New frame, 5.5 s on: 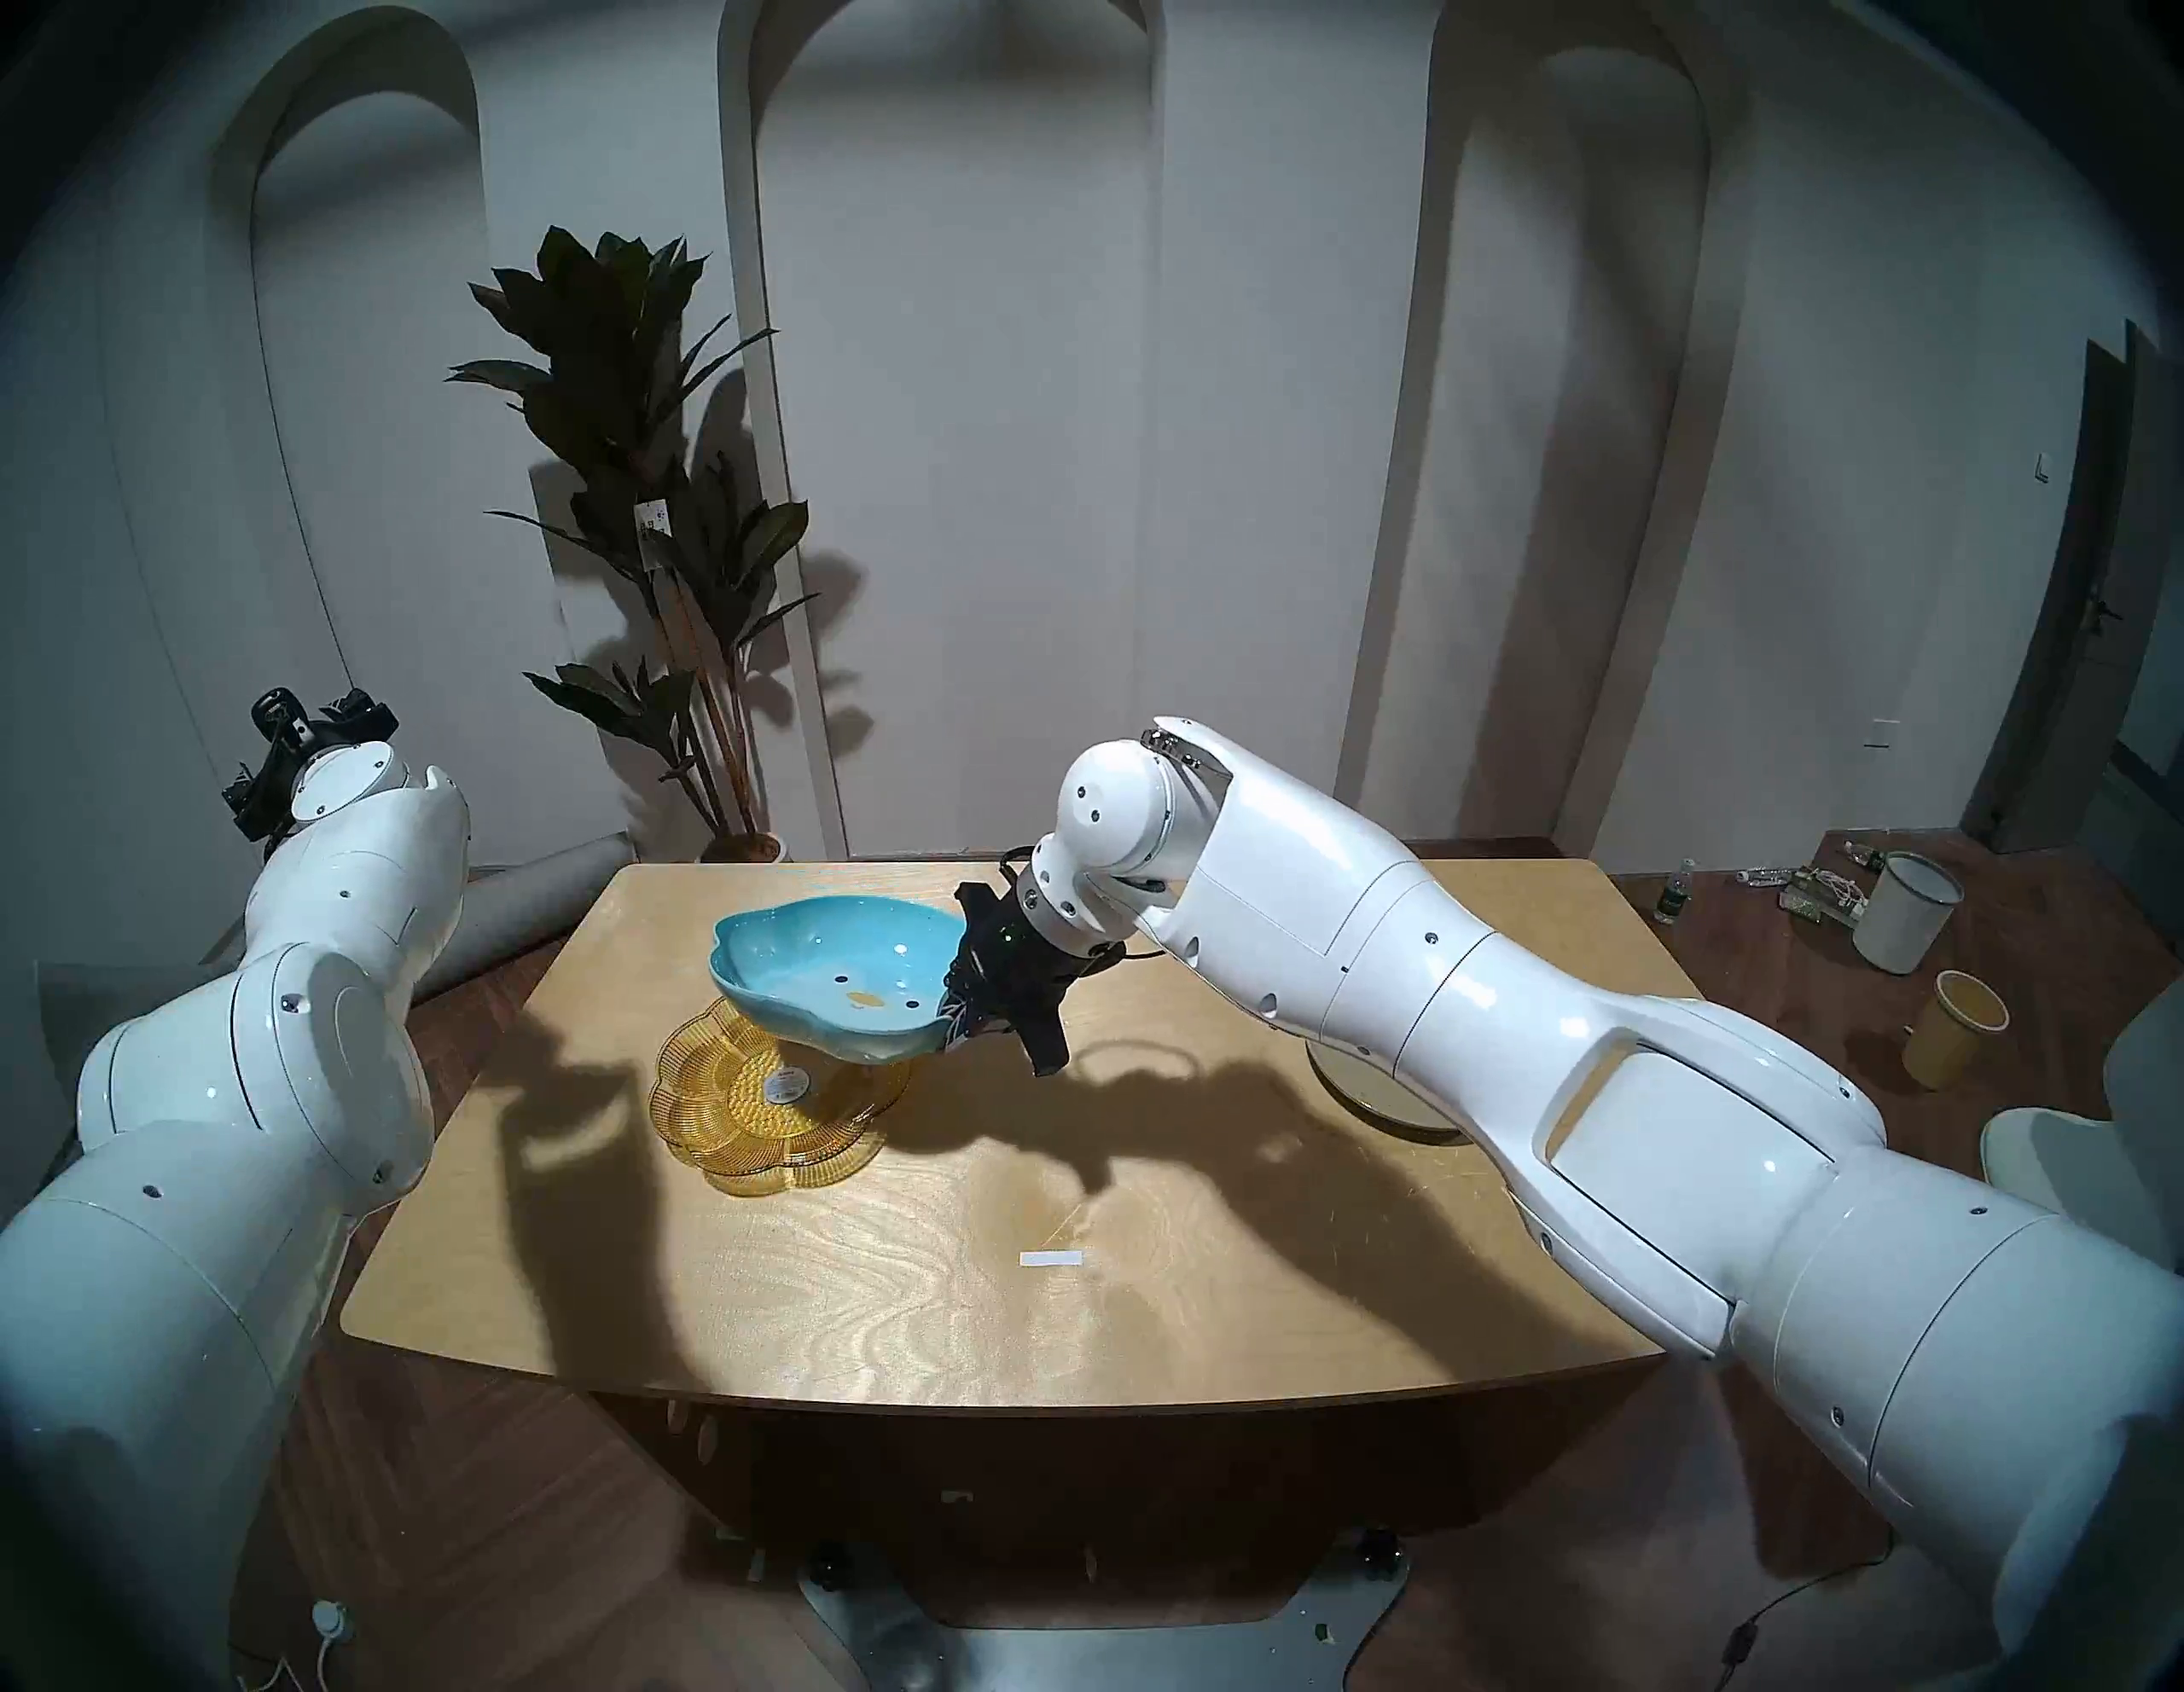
blue penguin plate: (843, 976) (851, 990) (852, 1002) (845, 1008) (832, 1010) (810, 1010) (784, 1012) (771, 1019) (763, 1026) (746, 1023) (728, 1018)
robot's left gripper: (223, 772)/(294, 715) (236, 780)/(308, 724) (252, 787)/(325, 731) (259, 794)/(332, 739) (264, 799)/(338, 744) (269, 802)/(344, 748) (277, 800)/(352, 748) (292, 797)/(369, 745) (309, 793)/(386, 742) stops
robot's right gripper: (927, 1054)/(925, 1051) (944, 1055)/(943, 1052) (954, 1058)/(952, 1055) (955, 1050)/(952, 1047) (940, 1044)/(938, 1042) (920, 1040)/(917, 1038) (890, 1042)/(888, 1040) (877, 1055)/(874, 1053) (871, 1067)/(869, 1065) (852, 1070)/(850, 1068) (815, 1065)/(813, 1063)

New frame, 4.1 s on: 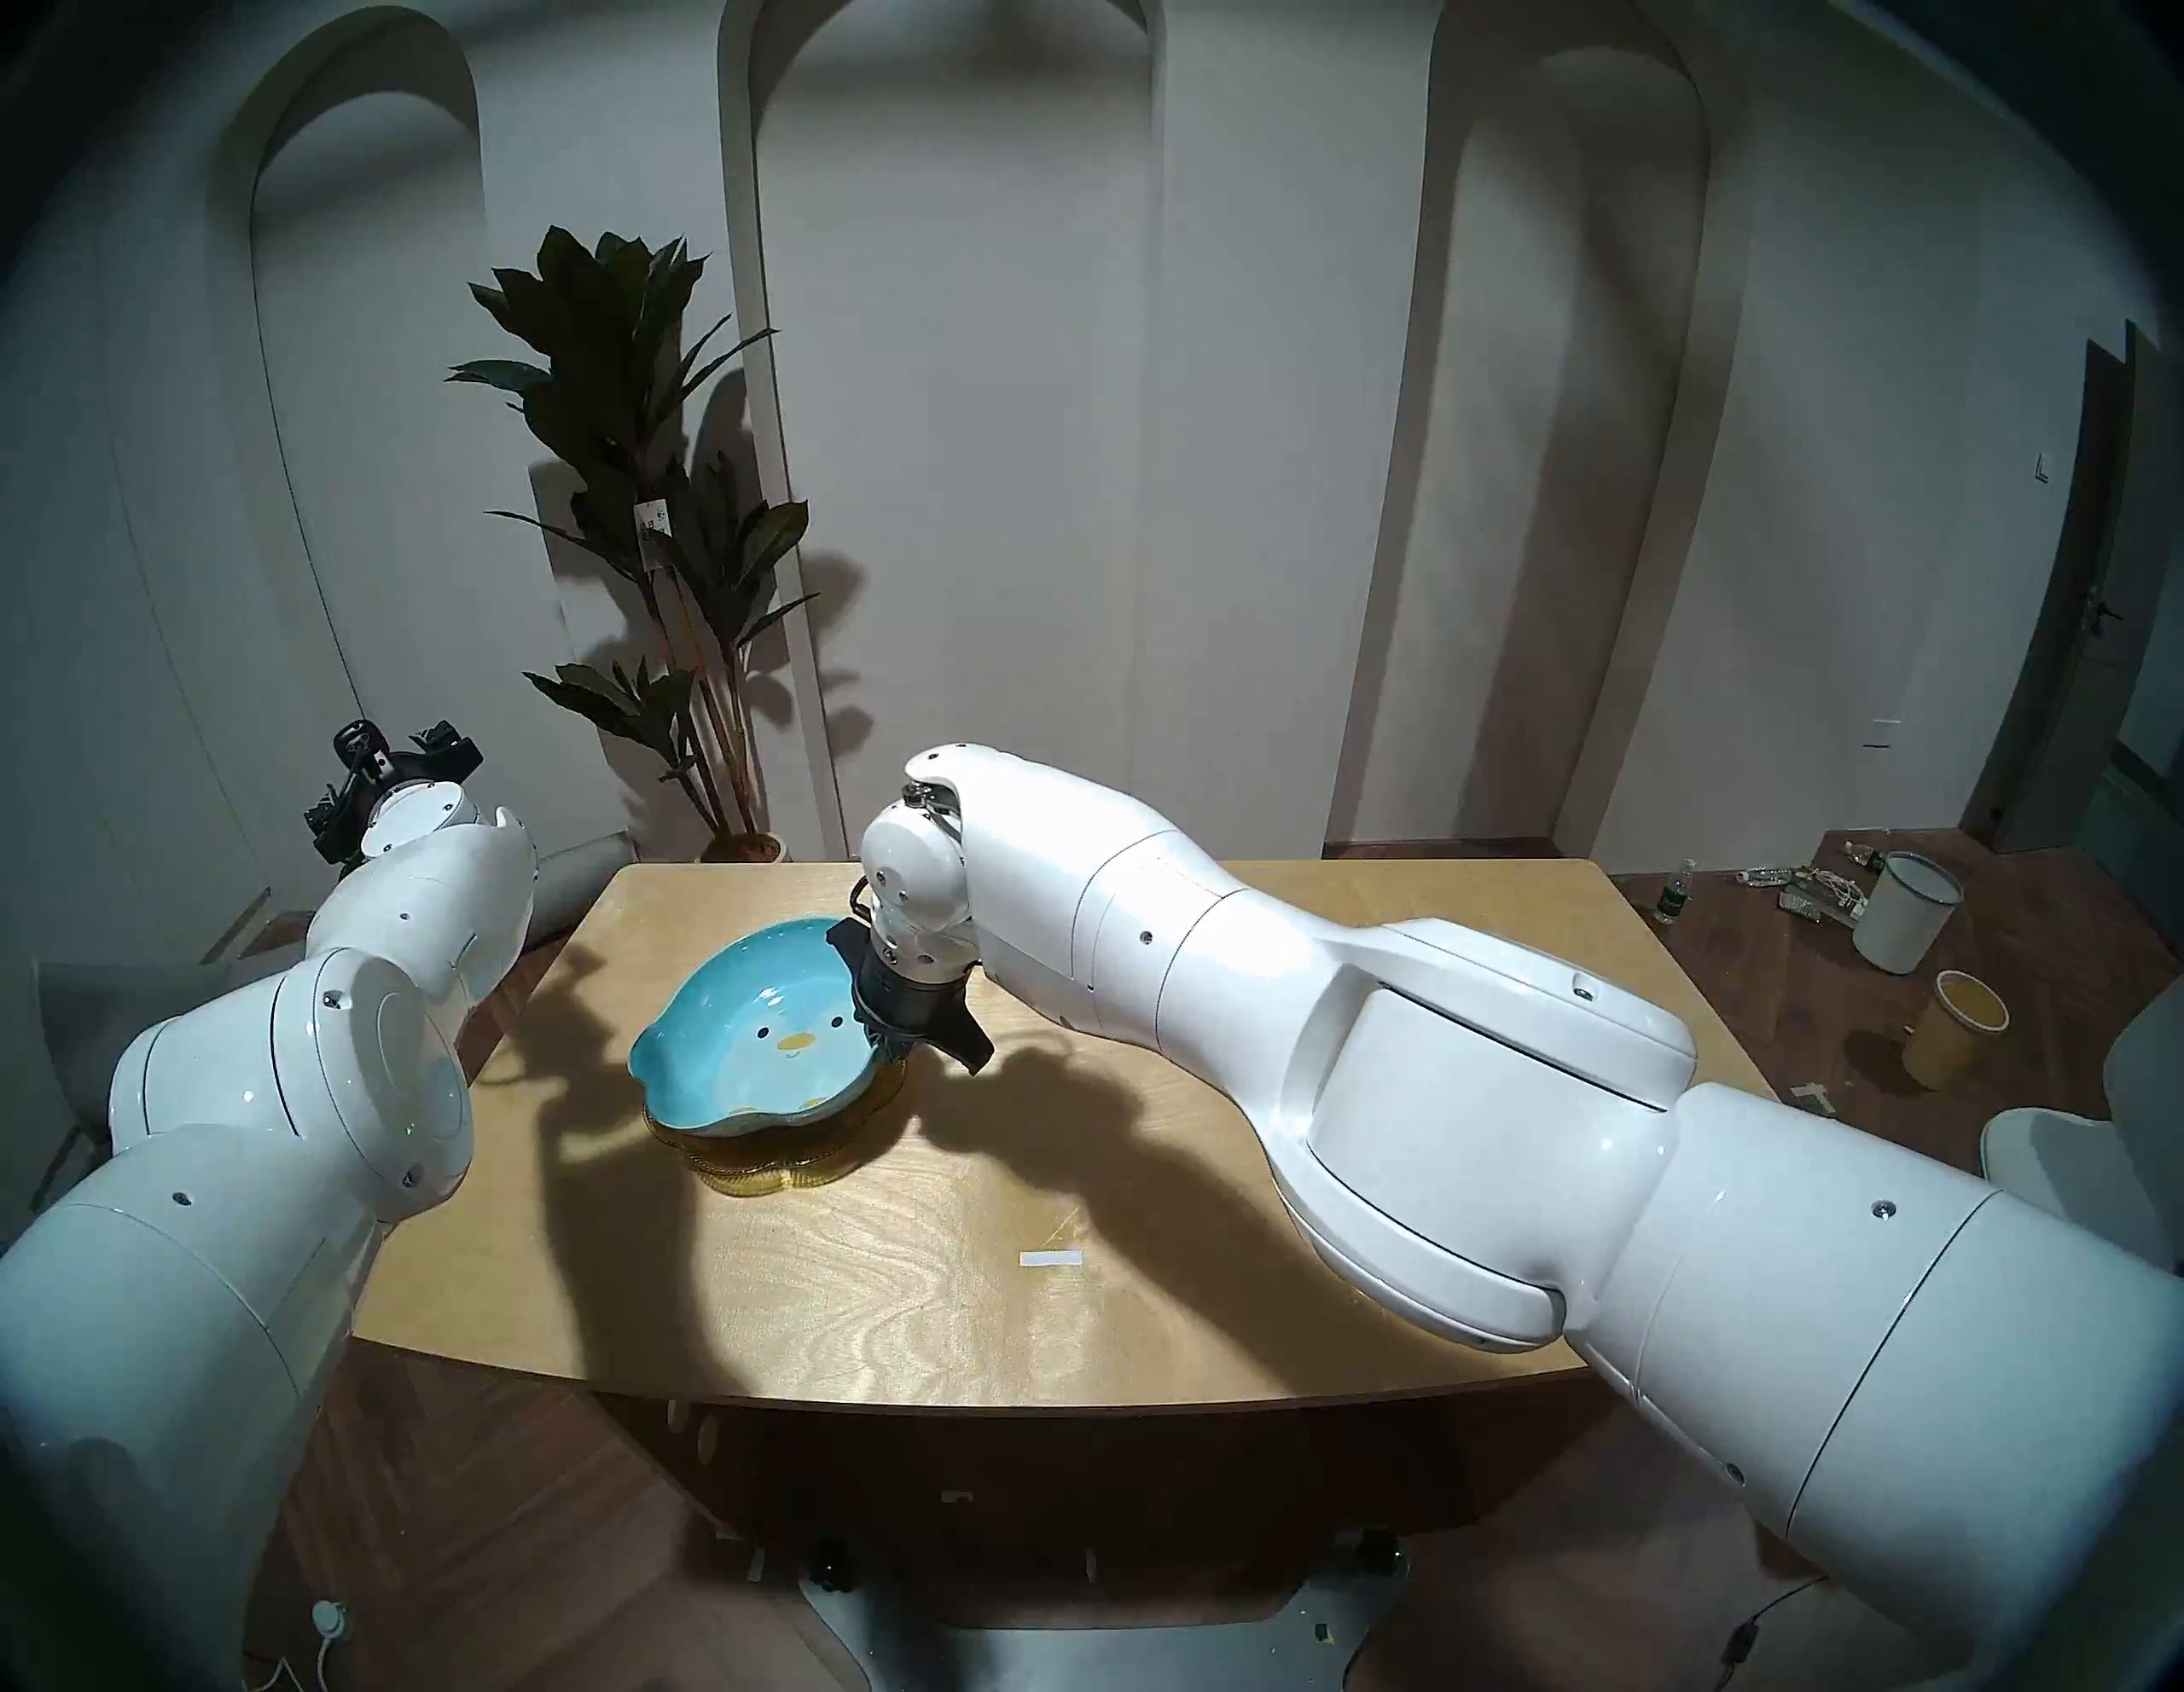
blue penguin plate: (761, 1027) (743, 1022) (724, 1017) (710, 1016) (710, 1028) (716, 1032) (724, 1034) (736, 1037) stops
robot's left gripper: (311, 792)/(388, 742) (312, 788)/(389, 738) (322, 777)/(401, 728) (345, 770)/(424, 721) (339, 765)/(418, 716) (334, 761)/(414, 713) (331, 761)/(411, 713) (344, 760)/(423, 712) (354, 759)/(433, 712) (351, 745)/(431, 697) (372, 725)/(453, 678)
robot's right gripper: (869, 1069)/(867, 1066) (843, 1069)/(840, 1067) (814, 1065)/(812, 1063) (813, 1072)/(810, 1070) (815, 1086)/(813, 1083) (820, 1090)/(818, 1088) (830, 1090)/(827, 1088) (836, 1092)/(825, 1078) (858, 1114)/(799, 1037) (854, 1060)/(797, 981) (865, 1002)/(814, 919)

